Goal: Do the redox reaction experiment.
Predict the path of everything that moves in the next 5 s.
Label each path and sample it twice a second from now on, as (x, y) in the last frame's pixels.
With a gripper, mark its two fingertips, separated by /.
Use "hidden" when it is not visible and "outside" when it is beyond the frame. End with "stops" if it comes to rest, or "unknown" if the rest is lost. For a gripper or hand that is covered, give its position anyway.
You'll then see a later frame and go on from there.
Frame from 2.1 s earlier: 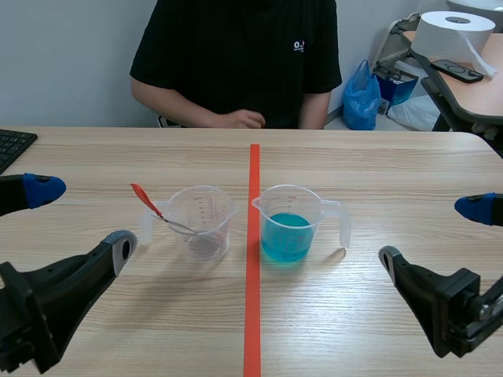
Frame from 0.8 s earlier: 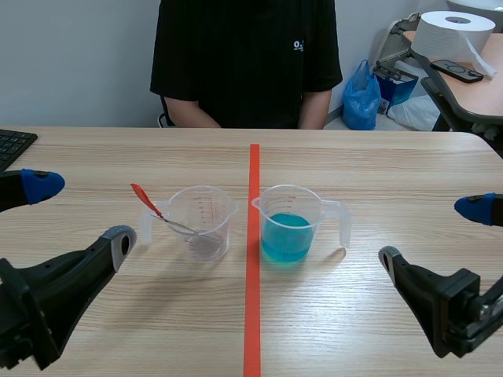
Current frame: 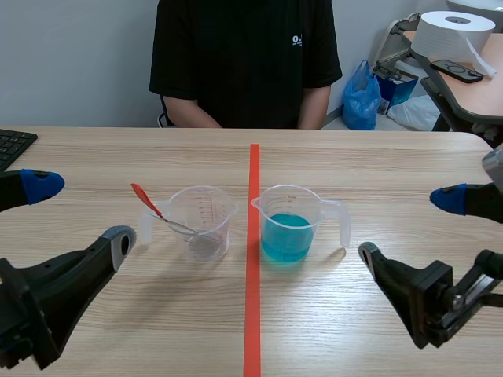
metal plate with red tab: (178, 224) (178, 224) (178, 224) (178, 224) (178, 224) (178, 224) (178, 224) (178, 224) (180, 220) (190, 201) (206, 174)
robot's left gripper: (55, 184)/(119, 226) (55, 184)/(119, 226) (56, 189)/(120, 232) (54, 210)/(113, 260) (33, 363)/(33, 363) outside outside outside outside outside outside
robot's right gripper: (366, 251)/(430, 203) (334, 246)/(397, 196) (318, 241)/(379, 187) (294, 234)/(354, 176) (249, 222)/(311, 157) (175, 207)/(242, 137) (124, 224)/(189, 159) (127, 228)/(187, 174) (151, 202)/(185, 174) (179, 173)/(191, 165) (193, 140)/(195, 139)

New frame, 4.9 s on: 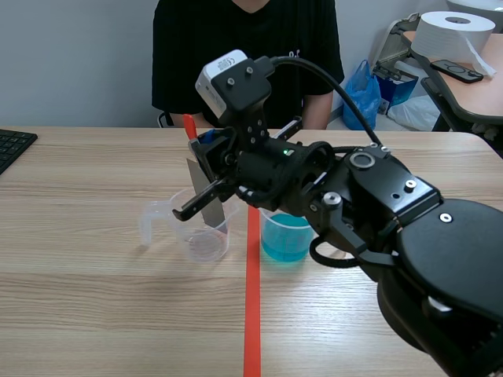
metal plate with red tab: (204, 180) (218, 152) (233, 123) (254, 100) (293, 98) (305, 98) (298, 112) stops
robot's left gripper: outside outside outside outside outside outside outside outside outside (81, 175)/(81, 175) (183, 170)/(183, 170)
robot's right gripper: (195, 145)/(197, 144) (189, 124)/(190, 122) (164, 74)/(166, 72) (262, 24)/(264, 23) (305, 23)/(306, 22) (320, 22)/(321, 21) (309, 44)/(310, 43) (301, 52)/(302, 51) stops

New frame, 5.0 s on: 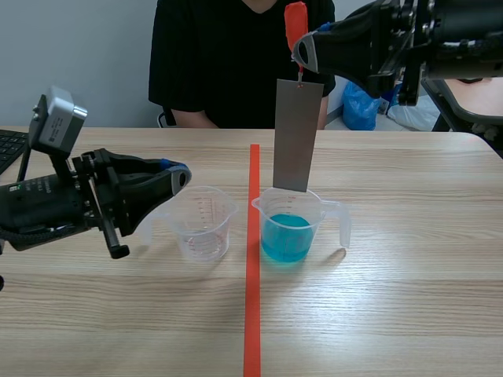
robot's left gripper: (183, 170)/(183, 170) (227, 167)/(227, 167) (240, 168)/(240, 168) (249, 158)/(249, 158) (254, 164)/(254, 164) (254, 164)/(254, 164) (254, 164)/(254, 164) (208, 173)/(208, 173) outside outside outside

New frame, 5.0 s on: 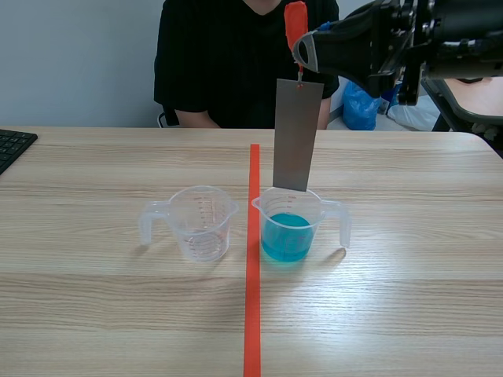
metal plate with red tab: (296, 115) (297, 128) (297, 145) (298, 173) (300, 182) (302, 185) (303, 185) (303, 185) (303, 185) (305, 171) (308, 147)
robot's right gripper: (302, 52)/(303, 51) (305, 58)/(306, 57) (303, 90)/(304, 89) (309, 131)/(309, 131) (309, 137)/(310, 137) (311, 142)/(312, 142) (309, 142)/(310, 142) (309, 142)/(310, 141) (309, 142)/(310, 141) (308, 140)/(309, 139) (306, 104)/(307, 104)

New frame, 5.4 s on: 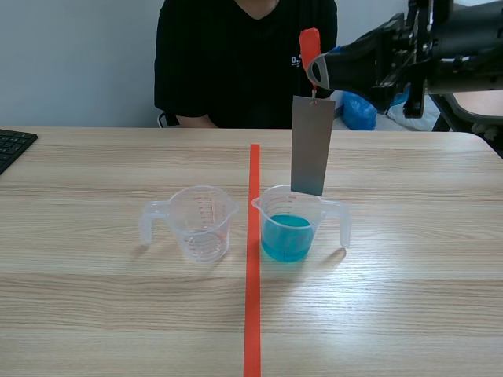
metal plate with red tab: (311, 128) (314, 97) (312, 86) stops
robot's left gripper: outside outside outside outside outside (149, 198)/(149, 198) (235, 171)/(235, 171) (263, 174)/(263, 174) (265, 152)/(265, 152) stops
robot's right gripper: (315, 70)/(316, 70) (322, 23)/(323, 23) (322, 8)/(324, 7) stops

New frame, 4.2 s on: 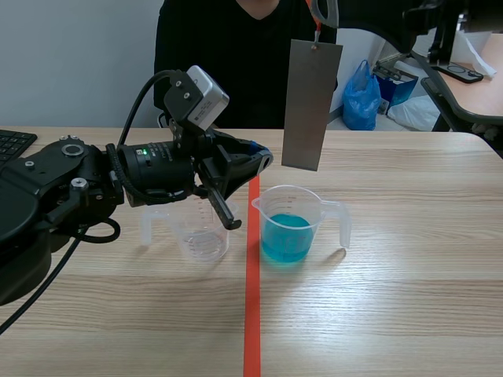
metal plate with red tab: (310, 85) (310, 85) (310, 85) (310, 85) (310, 85) (310, 85) (306, 96) (303, 106) (302, 118) (303, 130) (313, 148)
robot's left gripper: (264, 153)/(264, 153) (264, 154)/(264, 154) (264, 154)/(264, 154) (253, 157)/(253, 157) (122, 195)/(122, 195) outside outside outside outside outside outside
robot's right gripper: (321, 4)/(322, 4) (321, 4)/(322, 4) (321, 4)/(322, 4) (321, 4)/(322, 4) (321, 4)/(322, 4) (321, 4)/(322, 4) (320, 14)/(321, 13) (322, 34)/(323, 33) (306, 63)/(307, 62) (312, 69)/(313, 69) (312, 107)/(313, 106)

